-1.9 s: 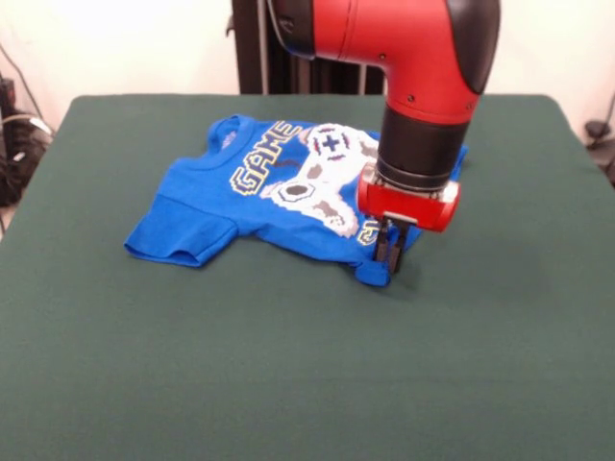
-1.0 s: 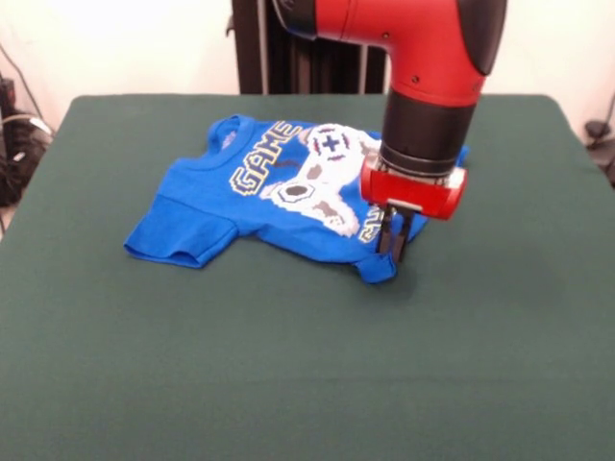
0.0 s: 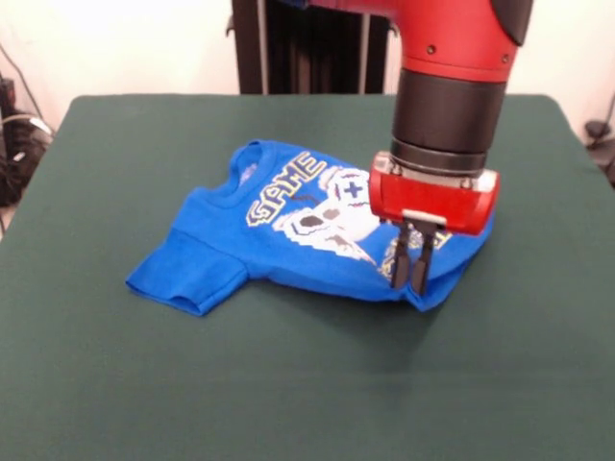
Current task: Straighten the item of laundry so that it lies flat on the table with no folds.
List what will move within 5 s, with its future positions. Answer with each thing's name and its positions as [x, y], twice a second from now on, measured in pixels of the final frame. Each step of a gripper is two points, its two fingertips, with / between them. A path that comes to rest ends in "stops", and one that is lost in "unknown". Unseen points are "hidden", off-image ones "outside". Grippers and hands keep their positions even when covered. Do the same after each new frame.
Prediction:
blue printed T-shirt: [313, 230] [330, 260] [331, 268] [343, 291] [352, 310] stops
gripper: [410, 292]/[410, 292] [452, 324]/[452, 324] [455, 344]/[455, 344] [478, 361]/[476, 361] [572, 385]/[506, 372] [585, 388]/[514, 375] [487, 356]/[421, 342] [378, 347]/[318, 331] [325, 311]/[272, 297] [280, 254]/[233, 242] [273, 261]/[230, 251]

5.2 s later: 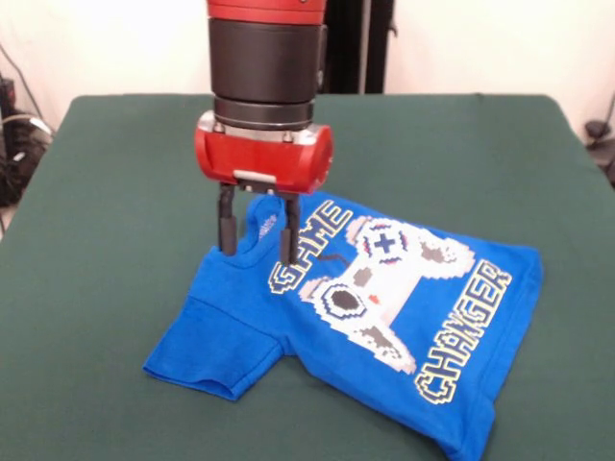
gripper: [283, 260]/[240, 251] [322, 256]/[279, 249] [336, 249]/[293, 243] [364, 247]/[321, 242] [375, 255]/[331, 251] [382, 265]/[340, 263] [381, 261]/[341, 258] [383, 257]/[344, 254] [388, 247]/[350, 244] [357, 235]/[321, 232] [312, 228]/[277, 223]

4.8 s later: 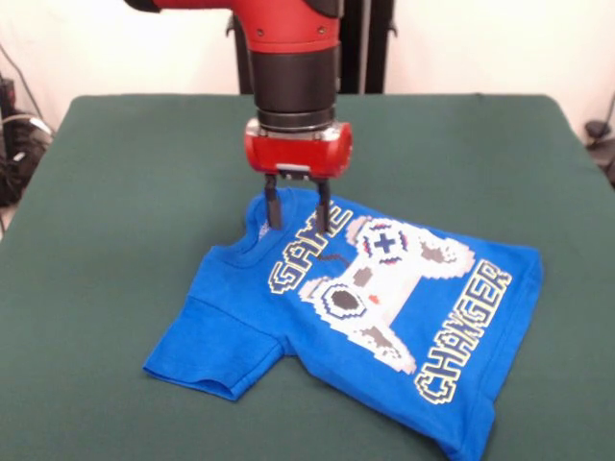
gripper: [319, 229]/[284, 224] [313, 223]/[277, 218] [326, 215]/[291, 211] [321, 215]/[287, 209] [323, 225]/[291, 219] [322, 227]/[290, 221] [296, 223]/[296, 223] [296, 224]/[296, 224] [304, 234]/[303, 234] [300, 256]/[300, 256] [298, 259]/[298, 259]

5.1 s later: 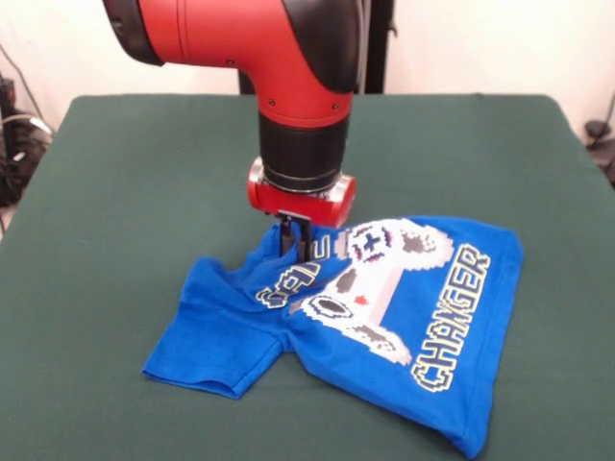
blue printed T-shirt: [350, 316] [351, 321] [351, 324] [350, 326] [350, 327] [352, 329] [357, 336] [360, 338] [361, 339] stops
gripper: [299, 258]/[299, 258] [309, 261]/[309, 261] [309, 276]/[309, 276] [311, 282]/[305, 281] [322, 292]/[284, 279] [322, 297]/[284, 285] [331, 352]/[290, 341] [343, 384]/[301, 373] [362, 397]/[319, 388] [367, 371]/[317, 361] [358, 261]/[295, 251]

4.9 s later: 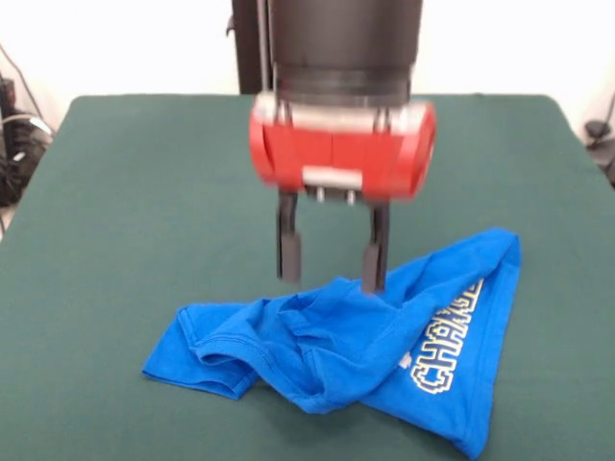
gripper: [360, 287]/[300, 277] [334, 172]/[263, 161] [329, 209]/[264, 197] [333, 245]/[278, 234] [328, 257]/[277, 246] [334, 278]/[287, 268] [347, 293]/[303, 284] [356, 292]/[314, 284] [352, 291]/[316, 284] [333, 288]/[333, 288] [335, 293]/[331, 293]

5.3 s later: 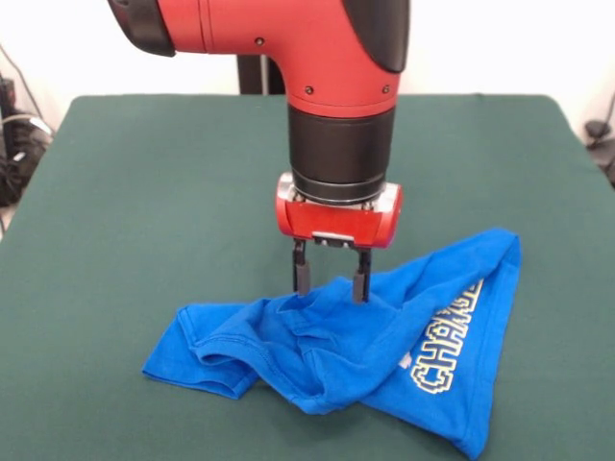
blue printed T-shirt: [361, 343] [361, 343] [361, 343] [361, 343] [361, 343] [361, 343] [358, 330] [354, 314] [343, 299] [337, 291] [336, 290]
gripper: [355, 298]/[313, 291] [358, 300]/[315, 293] [362, 312]/[321, 305] [346, 315]/[346, 315] [346, 316]/[346, 316] [347, 306]/[347, 306] [336, 245]/[336, 245] [309, 182]/[309, 182] [278, 129]/[278, 129] [263, 104]/[263, 104] [273, 107]/[273, 107]

